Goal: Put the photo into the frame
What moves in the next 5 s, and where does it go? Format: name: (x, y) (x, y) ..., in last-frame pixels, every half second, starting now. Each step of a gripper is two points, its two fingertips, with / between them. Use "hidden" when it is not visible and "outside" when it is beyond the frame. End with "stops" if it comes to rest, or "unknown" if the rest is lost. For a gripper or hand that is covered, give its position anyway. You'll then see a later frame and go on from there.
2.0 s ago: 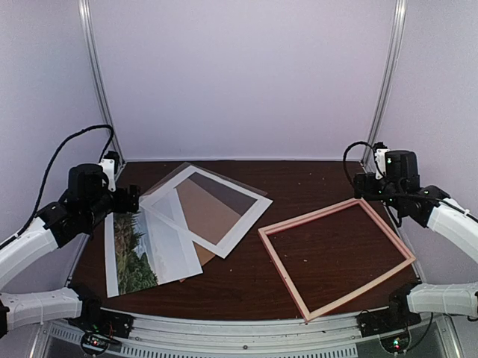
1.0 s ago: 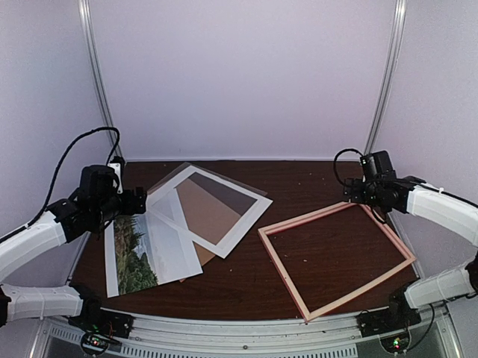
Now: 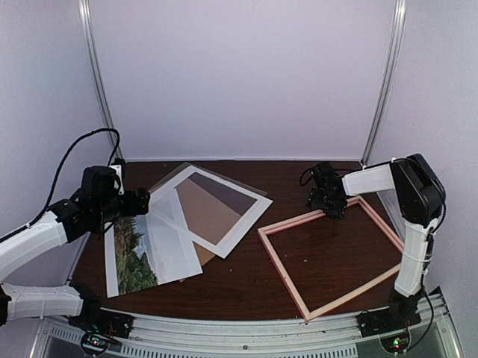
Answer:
pink wooden picture frame: (335, 250) (334, 242) (342, 234) (339, 231) (333, 230) stops
clear plastic sheet: (202, 204) (202, 204) (202, 204) (202, 204) (202, 204) (202, 204) (202, 204) (202, 204) (202, 204) (199, 206) (186, 212)
white mat board: (207, 207) (207, 207) (207, 207) (207, 207) (207, 207) (207, 207) (207, 207) (207, 207) (207, 207) (203, 210) (189, 217)
brown backing board: (187, 220) (187, 220) (187, 220) (187, 220) (187, 220) (187, 220) (187, 220) (187, 220) (187, 220) (185, 221) (178, 224)
robot's left gripper: (121, 197)/(149, 195) (124, 202)/(151, 201) (126, 202)/(153, 201) (129, 206)/(157, 206) (133, 211)/(160, 211) (136, 213)/(163, 214) (141, 219)/(167, 219) (144, 223)/(170, 223) (148, 227)/(173, 224) (151, 231)/(174, 226) (150, 236)/(172, 229)
robot's right gripper: (313, 204)/(335, 212) (311, 203)/(326, 206) (306, 203)/(315, 203) (293, 211)/(300, 209) (281, 218)/(289, 214) (274, 217)/(291, 209) (247, 189)/(269, 181) (245, 191)/(267, 187) (246, 191)/(266, 190) (247, 205)/(263, 204) (231, 233)/(246, 229)

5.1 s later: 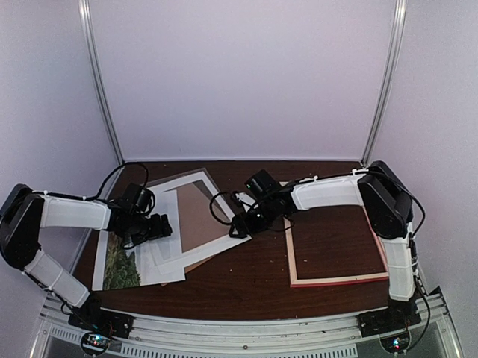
clear plastic sheet: (184, 213) (184, 213) (184, 213) (186, 213) (192, 215) (200, 218) stops
white mat board: (187, 218) (187, 218) (187, 218) (189, 218) (196, 220) (203, 223) stops
robot's left gripper: (149, 236)/(171, 230) (135, 232)/(158, 224) (135, 228)/(157, 219) (147, 222)/(166, 213) (153, 221)/(170, 213) (162, 223)/(179, 217) (160, 222)/(178, 217) (158, 216)/(177, 211) (160, 220)/(178, 215) stops
robot's right gripper: (231, 234)/(246, 230) (232, 207)/(250, 205) (225, 209)/(241, 210) (222, 208)/(237, 210) (231, 213)/(242, 217) (242, 220)/(253, 224) (245, 208)/(260, 212) (241, 205)/(254, 209) (235, 203)/(246, 209) (236, 202)/(245, 207) (237, 207)/(247, 210)

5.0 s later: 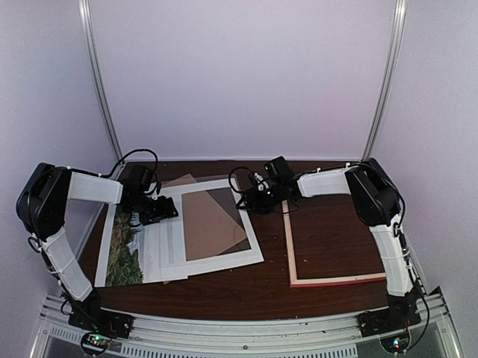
clear plastic sheet: (202, 219) (202, 217) (201, 216) (201, 215) (201, 215) (203, 215) (207, 211) (217, 203) (240, 193) (246, 181) (250, 180)
robot's left gripper: (160, 220)/(178, 215) (160, 220)/(178, 215) (160, 220)/(178, 215) (160, 220)/(178, 214) (161, 220)/(178, 214) (161, 220)/(179, 214) (162, 219)/(179, 213) (161, 210)/(181, 203) (175, 195)/(189, 190) (191, 197)/(200, 190) (208, 194)/(211, 185)
robot's right gripper: (237, 207)/(247, 210) (236, 205)/(246, 207) (234, 206)/(246, 206) (231, 206)/(245, 204) (232, 204)/(242, 204) (232, 203)/(240, 206) (236, 205)/(238, 206) (240, 177)/(241, 177) (250, 163)/(250, 163) (257, 149)/(257, 149) (259, 149)/(259, 149)

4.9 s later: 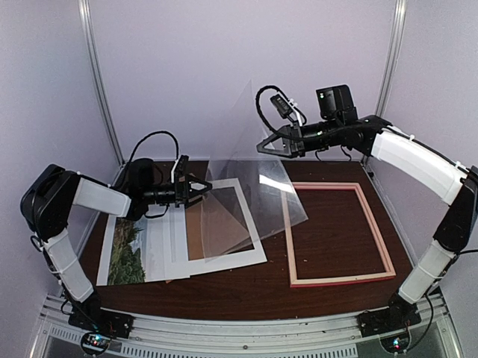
clear plastic sheet: (249, 181) (253, 179) (249, 172) (246, 178) (243, 180) (241, 173) (238, 170) (239, 173) (215, 181) (194, 181) (187, 157)
robot's left gripper: (207, 195)/(211, 186) (209, 191)/(211, 182) (205, 183)/(207, 176) (203, 180)/(205, 174) (203, 178)/(205, 174) (202, 177)/(204, 174) (203, 176)/(204, 175) (203, 177)/(203, 177) (190, 173)/(190, 173) (173, 160)/(173, 160) (163, 149)/(163, 149)
robot's right gripper: (258, 149)/(258, 149) (270, 149)/(271, 149) (282, 158)/(282, 158) (289, 166)/(289, 166) (287, 171)/(287, 171) (284, 161)/(285, 161) (283, 159)/(283, 159) (282, 162)/(283, 163) (283, 173)/(296, 181) (283, 220)/(302, 222) (274, 241)/(293, 239)

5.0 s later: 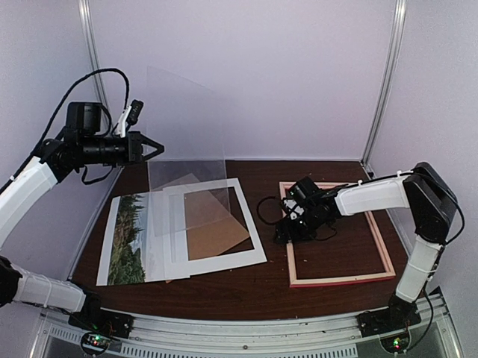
pink wooden picture frame: (331, 230) (316, 234) (299, 237) (299, 237) (299, 237) (299, 237) (292, 238) stops
clear plastic sheet: (187, 156) (184, 159) (182, 158) (215, 173) (250, 187) (247, 183) (258, 186) (278, 190) (306, 202) (308, 222) (298, 232)
white mat board: (207, 225) (204, 224) (195, 222) (195, 222) (195, 222) (195, 222) (190, 222) stops
landscape photo: (145, 236) (144, 235) (143, 235) (143, 235) (143, 235) (143, 235) (138, 234) stops
brown backing board: (186, 224) (185, 224) (183, 223) (183, 223) (183, 223) (183, 223) (177, 223) stops
robot's left gripper: (163, 149)/(163, 149) (160, 150)/(160, 150) (158, 148)/(158, 148) (170, 149)/(170, 149) (228, 168)/(228, 168) (236, 165)/(236, 165) (239, 164)/(239, 164) (260, 169)/(260, 169) (301, 181)/(301, 181) (275, 220)/(275, 220) (268, 223)/(268, 223)
robot's right gripper: (273, 241)/(292, 239) (256, 248)/(274, 246) (237, 260)/(254, 255) (266, 232)/(287, 226) (331, 222)/(353, 222) (338, 236)/(353, 237) (336, 234)/(342, 234) (340, 224)/(355, 225) (371, 204)/(386, 210) (365, 209)/(380, 214) (349, 216)/(365, 220)

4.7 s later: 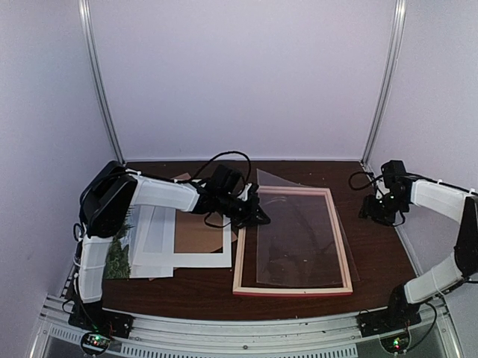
clear plastic sheet: (300, 231) (297, 233) (295, 233) (294, 233) (294, 233) (292, 233) stops
robot's left gripper: (269, 222)/(269, 222) (267, 225)/(267, 225) (266, 226)/(266, 226) (265, 226)/(265, 226) (264, 226)/(264, 226) (262, 226)/(262, 226) (262, 226)/(262, 226) (260, 227)/(260, 227) stops
robot's right gripper: (358, 215)/(373, 220) (342, 218)/(360, 222) (338, 221)/(358, 225) stops

